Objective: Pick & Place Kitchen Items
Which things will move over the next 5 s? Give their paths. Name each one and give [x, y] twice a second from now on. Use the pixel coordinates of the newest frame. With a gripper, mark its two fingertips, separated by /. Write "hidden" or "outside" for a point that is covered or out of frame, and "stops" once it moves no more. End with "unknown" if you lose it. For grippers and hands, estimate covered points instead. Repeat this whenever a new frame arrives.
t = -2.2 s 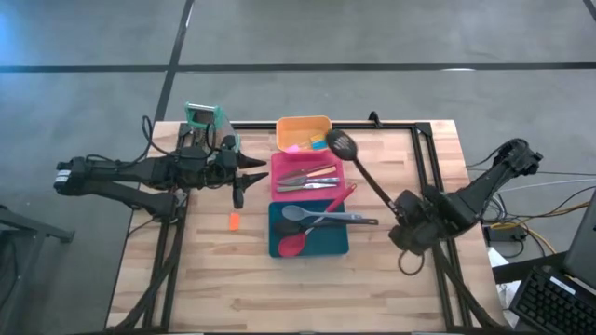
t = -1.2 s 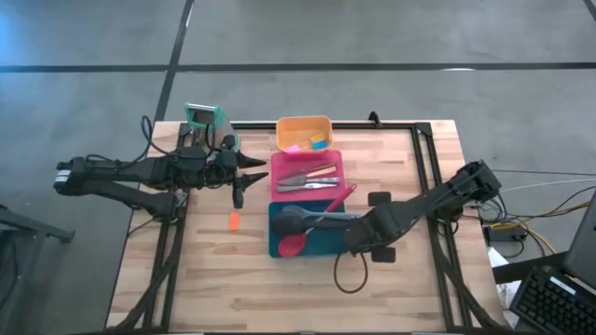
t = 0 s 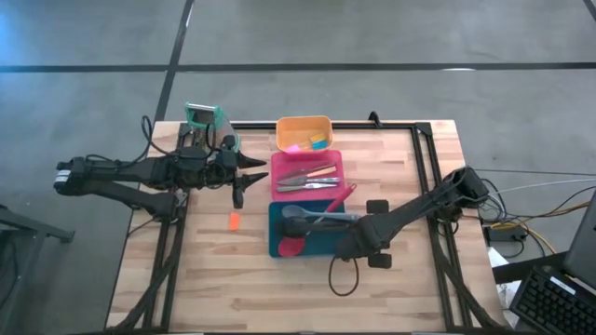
robot's left gripper: [266, 162]/[268, 172] [266, 162]/[268, 172] [266, 162]/[268, 172] [265, 163]/[267, 173] [265, 163]/[268, 173] [262, 171]/[264, 181] [251, 189]/[252, 197] [233, 198]/[237, 205] [229, 206]/[237, 216] [228, 211]/[236, 221] [229, 216]/[238, 224]
robot's right gripper: [381, 235]/[381, 230] [379, 235]/[379, 230] [375, 241]/[375, 226] [363, 232]/[364, 218] [347, 202]/[347, 200] [385, 178]/[385, 177] [399, 172]/[399, 171] [396, 173]/[396, 172] [394, 174]/[394, 173] [393, 175]/[393, 174] [389, 179]/[389, 178]

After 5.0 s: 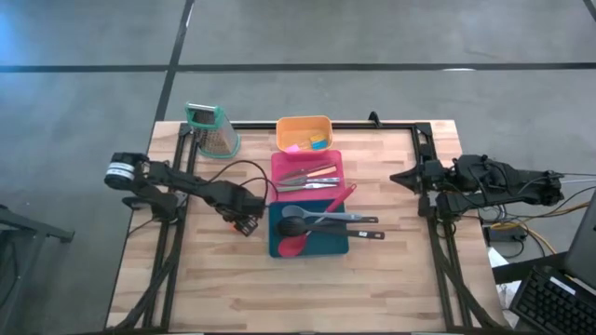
orange spatula with clear handle: [235, 210] [230, 208] [225, 201] [227, 173] [269, 151] [291, 140] [299, 135] [302, 136] stops
robot's left gripper: [229, 216]/[238, 224] [230, 222]/[232, 224] [226, 211]/[226, 212] [247, 188]/[248, 189] [276, 159]/[277, 160] [286, 129]/[287, 131] [294, 127]/[294, 129] [297, 132]/[298, 133] [296, 135]/[296, 136] stops

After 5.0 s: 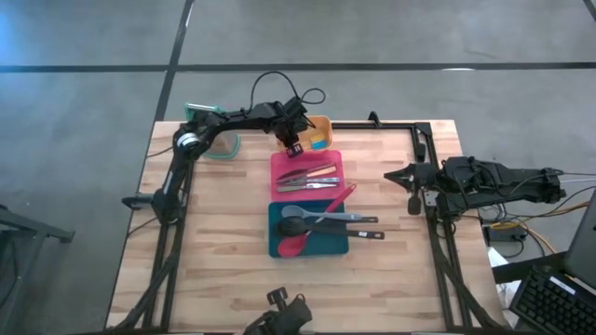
robot's left gripper: [294, 139]/[294, 140] [292, 141]/[292, 143] [292, 141]/[293, 144] [287, 127]/[289, 132] [290, 133]/[291, 138] [275, 177]/[275, 181] [254, 213]/[253, 216] [233, 200]/[233, 200] [225, 205]/[225, 205] [218, 190]/[218, 192] [219, 194]/[219, 195]
robot's right gripper: [383, 177]/[383, 176] [383, 177]/[383, 176] [383, 177]/[383, 176] [383, 177]/[383, 176] [383, 177]/[383, 176] [383, 177]/[383, 177] [386, 187]/[386, 187] [407, 183]/[406, 182] [412, 183]/[412, 183] [407, 185]/[407, 184] [407, 185]/[407, 184]

